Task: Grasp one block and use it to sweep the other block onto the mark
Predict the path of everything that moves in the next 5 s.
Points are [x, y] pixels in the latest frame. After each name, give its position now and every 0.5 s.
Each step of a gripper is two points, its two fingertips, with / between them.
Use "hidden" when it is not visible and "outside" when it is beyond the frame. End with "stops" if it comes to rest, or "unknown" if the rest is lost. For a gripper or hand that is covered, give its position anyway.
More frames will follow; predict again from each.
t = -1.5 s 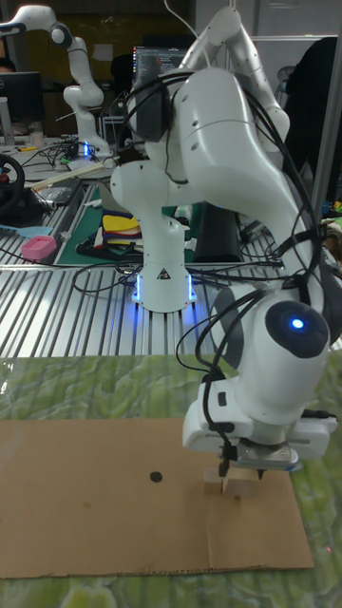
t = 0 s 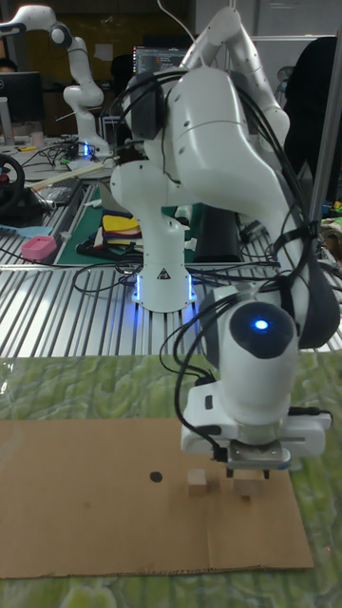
small wooden cube: [197, 482] [197, 482] [195, 483] [189, 483] [185, 484] [185, 484] [184, 484] [182, 483] [179, 482] stops
large wooden cube: [247, 475] [234, 478] [224, 480] [219, 480] [215, 482] [218, 486] [218, 489] [210, 492] [201, 495] [210, 490] [221, 484]
robot gripper: [230, 477]/[267, 478] [216, 480]/[253, 481] [206, 482]/[243, 483] [201, 482]/[239, 483] [198, 482]/[236, 485] [201, 485]/[239, 490] [201, 487]/[238, 495] [192, 490]/[230, 499] [184, 493]/[221, 503] [192, 489]/[230, 496] [203, 483]/[241, 488]

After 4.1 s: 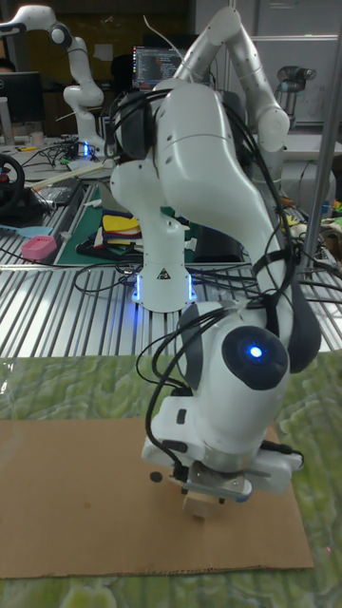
large wooden cube: [201, 495] [212, 489] [223, 482] [214, 482] [202, 482] [222, 483] [235, 486] [245, 491] [230, 494] [216, 497] [210, 493]
robot gripper: [184, 493]/[221, 503] [195, 488]/[232, 495] [205, 482]/[243, 487] [196, 482]/[234, 486] [184, 482]/[222, 485] [204, 483]/[242, 487] [217, 486]/[255, 490] [226, 490]/[265, 494] [212, 491]/[251, 498] [198, 493]/[236, 502] [191, 490]/[229, 497]

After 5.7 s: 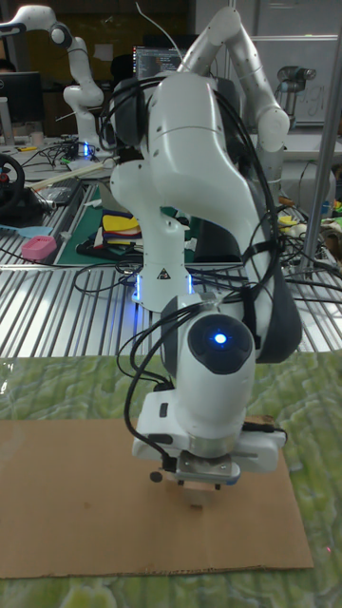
small wooden cube: [173, 480] [170, 479] [167, 479] [164, 479] [161, 479] [161, 479] [161, 479] hidden hidden hidden hidden
large wooden cube: [199, 486] [204, 483] [208, 480] [198, 479] [187, 480] [187, 488] [186, 496] [173, 501] [162, 506] [165, 504] [167, 501]
robot gripper: [181, 485]/[217, 489] [186, 483]/[223, 486] [191, 481]/[228, 482] [180, 480]/[217, 481] [169, 480]/[206, 482] [168, 486]/[205, 491] [167, 493]/[205, 501] [154, 500]/[192, 504] [143, 505]/[183, 507] [146, 504]/[185, 504] [149, 502]/[187, 501]

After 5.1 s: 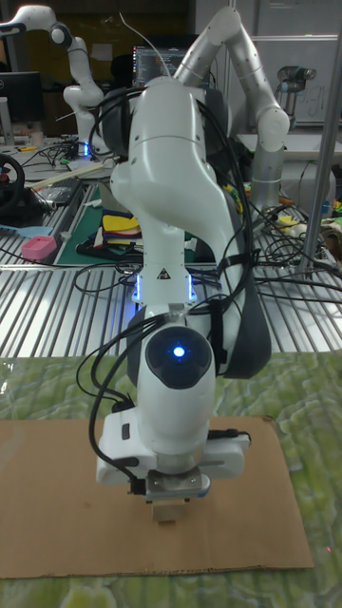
large wooden cube: [168, 501] [168, 497] [168, 495] [168, 493] [167, 492] [168, 491] [170, 489] [179, 483] [189, 477] [189, 476] [186, 476]
robot gripper: [149, 502]/[188, 501] [150, 498]/[188, 496] [150, 496]/[188, 493] [150, 495]/[188, 491] [150, 493]/[188, 489] [150, 492]/[188, 488] [153, 490]/[190, 486] [162, 484]/[199, 482] [171, 477]/[208, 477] [171, 475]/[208, 477] [169, 475]/[206, 477]

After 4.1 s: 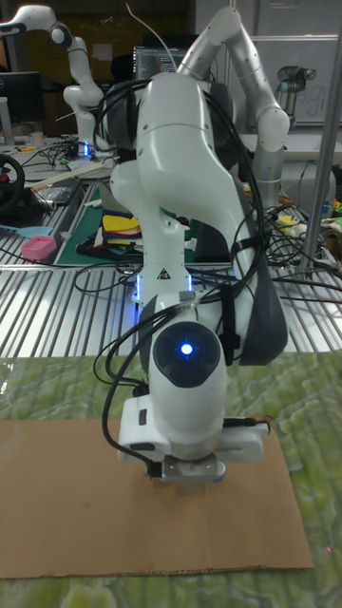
large wooden cube: [191, 476] [188, 476] [185, 476] [191, 478] [200, 479] [209, 482] [222, 488] [228, 492] [229, 494] [225, 503] [221, 510]
robot gripper: [173, 476]/[209, 477] [170, 475]/[207, 477] [168, 475]/[205, 477] [174, 477]/[211, 479] [182, 480]/[219, 481] [191, 483]/[228, 484] [203, 489]/[242, 490] [209, 493]/[248, 494] [209, 495]/[248, 496] [203, 494]/[255, 497] [196, 491]/[259, 494]

